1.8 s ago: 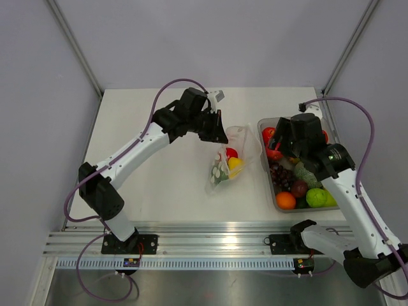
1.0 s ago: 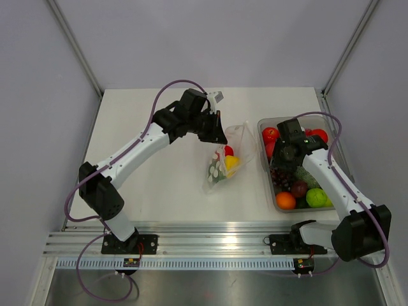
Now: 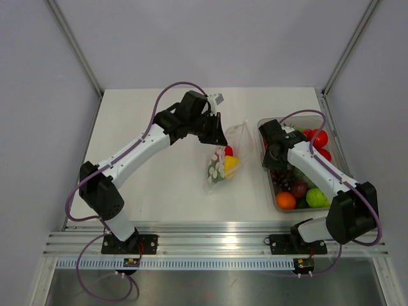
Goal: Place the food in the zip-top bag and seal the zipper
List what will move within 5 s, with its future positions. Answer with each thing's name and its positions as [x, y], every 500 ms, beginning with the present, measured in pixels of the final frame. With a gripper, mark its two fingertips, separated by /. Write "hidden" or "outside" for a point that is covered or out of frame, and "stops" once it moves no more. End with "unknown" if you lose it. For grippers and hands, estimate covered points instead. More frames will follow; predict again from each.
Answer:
bunch of purple grapes: [281, 175] [281, 175] [281, 175] [284, 168] [286, 148] [272, 124] [254, 126] [241, 137] [239, 149] [235, 153] [233, 160]
robot's right gripper: [269, 168]/[277, 170] [270, 168]/[277, 170] [274, 169]/[275, 169] [283, 160]/[283, 160] [296, 128]/[296, 128] [272, 98]/[272, 98] [252, 103]/[252, 103] [243, 124]/[243, 124] [241, 137]/[241, 137] [232, 137]/[238, 137] [242, 141]/[257, 142]

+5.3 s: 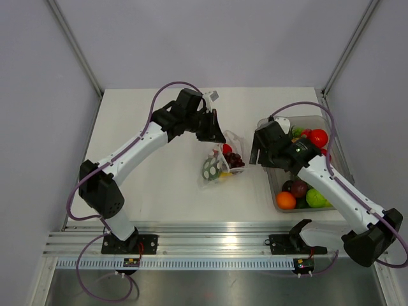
clear polka-dot zip-top bag: [224, 159] [236, 147] [226, 149] [218, 154] [220, 154] [219, 154] [218, 153] [218, 153] [221, 154] stops
bunch of purple grapes: [233, 161] [236, 147] [226, 147] [219, 152] [219, 152] [218, 151] [218, 150] [218, 150] [220, 151] stops
pinkish-red apple: hidden [275, 151] [275, 151] [275, 151] [275, 151] [274, 151] [275, 153] [281, 153] [276, 140] [253, 129] [236, 146]
robot's left gripper: [225, 140]/[225, 140] [222, 140]/[222, 140] [216, 136]/[216, 136] [215, 139]/[215, 139] [215, 139]/[215, 139] [214, 137]/[214, 137] [212, 136]/[212, 136] [212, 137]/[212, 137] [221, 140]/[221, 140] stops
robot's right gripper: [254, 158]/[273, 161] [249, 149]/[249, 149] [240, 139]/[240, 139] [253, 126]/[272, 130] [273, 135]/[290, 147] [270, 142]/[284, 154] [271, 143]/[284, 155] [278, 145]/[293, 157] [285, 132]/[302, 144] [247, 118]/[266, 126] [226, 144]/[246, 148]

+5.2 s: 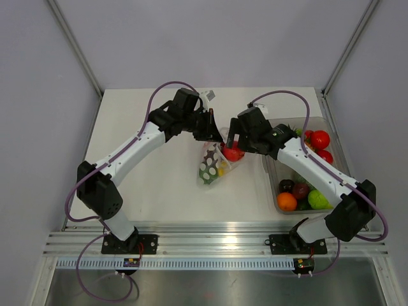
pinkish-red apple: [233, 151] [237, 156] [235, 159] stops
red tomato: hidden hidden [273, 140] [273, 140] [273, 140] [274, 139] [282, 130] [247, 138] [230, 151] [226, 155] [226, 155]
robot's right gripper: [229, 144]/[251, 148] [248, 135]/[268, 141] [271, 135]/[289, 146] [268, 137]/[284, 149] [268, 132]/[282, 145] [269, 134]/[281, 146] [283, 122]/[296, 134] [240, 135]/[256, 140] [218, 151]/[237, 154] [235, 144]/[257, 146] [251, 163]/[255, 164]

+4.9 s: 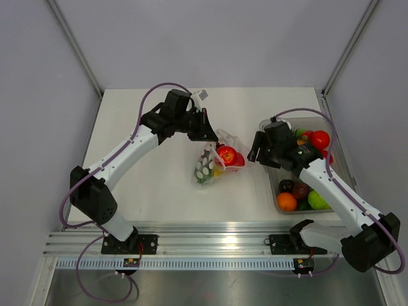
clear polka-dot zip-top bag: [222, 157] [231, 154] [214, 156] [220, 156] [229, 156] [227, 159] [230, 162] [226, 158] [221, 155] [218, 154] [212, 151]
bunch of purple grapes: [217, 152] [229, 150] [207, 153] [215, 151] [223, 156] [220, 156] [223, 157] [222, 153] [218, 150] [213, 152] [211, 151]
pinkish-red apple: [235, 161] [240, 154] [217, 168] [227, 168] [236, 168] [234, 168] [234, 173] [228, 172] [223, 169] [223, 166] [221, 162]
red tomato: [226, 156] [226, 154] [223, 159] [231, 148] [235, 147] [235, 138] [240, 147] [239, 154] [235, 154] [226, 149] [213, 145]
robot's left gripper: [218, 139]/[218, 139] [217, 138]/[217, 138] [214, 138]/[214, 138] [208, 137]/[208, 137] [218, 144]/[218, 144] [230, 144]/[230, 144] [228, 143]/[228, 143] [222, 135]/[222, 135] [215, 133]/[215, 133] [214, 133]/[214, 133] [195, 126]/[211, 123]
robot's right gripper: [249, 156]/[264, 160] [244, 145]/[244, 145] [244, 159]/[244, 159] [246, 150]/[246, 150] [244, 144]/[244, 144] [230, 146]/[230, 146] [230, 143]/[245, 143] [238, 148]/[259, 148] [237, 153]/[257, 154] [239, 151]/[239, 151] [222, 137]/[222, 137]

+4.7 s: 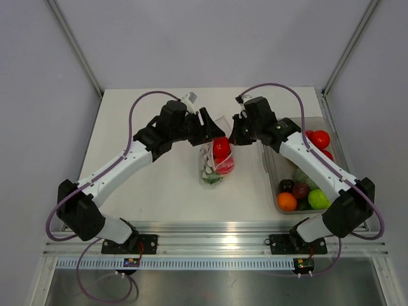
clear polka-dot zip-top bag: [216, 153] [209, 150] [209, 149] [206, 148] [198, 147] [196, 147] [196, 147] [197, 148] [200, 151] stops
bunch of purple grapes: [210, 155] [212, 148] [213, 148] [205, 150] [193, 154] [192, 154] [190, 154] [192, 157] [196, 159] stops
pinkish-red apple: [224, 164] [219, 160] [219, 160] [216, 156] [208, 152] [204, 151] [205, 151] [208, 152] [211, 155] stops
red tomato: [221, 147] [208, 144] [206, 145] [203, 145] [196, 143] [194, 142] [193, 143] [193, 146] [196, 147] stops
robot's left gripper: [213, 138]/[224, 133] [176, 113]/[193, 110] [188, 125]/[200, 124] [192, 126]/[192, 126] [180, 131]/[180, 131] [181, 131]/[181, 131] [164, 131]/[179, 123] [162, 130]/[178, 131] [166, 135]/[179, 146] [168, 131]/[175, 141] [175, 134]/[178, 139]
robot's right gripper: [230, 141]/[230, 141] [220, 136]/[220, 136] [218, 137]/[218, 137] [215, 133]/[231, 127] [215, 160]/[233, 149] [207, 156]/[220, 148] [210, 146]/[210, 146] [215, 151]/[215, 151] stops

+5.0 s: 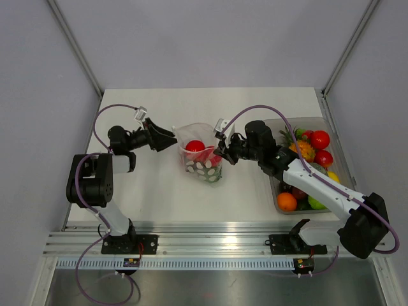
clear polka-dot zip-top bag: [200, 152] [201, 152] [198, 152] [191, 150] [188, 155] [189, 157] [189, 157] [190, 157] [190, 158] [191, 159] [194, 159]
bunch of purple grapes: [197, 161] [198, 162] [193, 159] [181, 150] [177, 158] [180, 164] [180, 164] [181, 165] [181, 166] [182, 166] [185, 167]
pinkish-red apple: [212, 156] [212, 156] [208, 155] [199, 155] [198, 157] [200, 157] [200, 156] [200, 157] [200, 157] [200, 158] [204, 158]
robot's left gripper: [175, 134]/[178, 139] [182, 135]/[183, 139] [182, 139]/[182, 139] [177, 130]/[177, 130] [174, 141]/[174, 141] [173, 144]/[173, 144] [173, 145]/[173, 145] [173, 146]/[173, 146] [173, 146]/[173, 146] [172, 145]/[175, 150] [175, 145]/[176, 146]
robot's right gripper: [214, 151]/[214, 151] [214, 151]/[214, 151] [216, 153]/[216, 153] [216, 138]/[220, 128] [181, 140]/[183, 124] [171, 146]/[171, 132] [169, 143]/[169, 138] [167, 145]/[168, 138] [167, 142]/[167, 141] [172, 145]/[172, 143] [172, 144]/[172, 143]

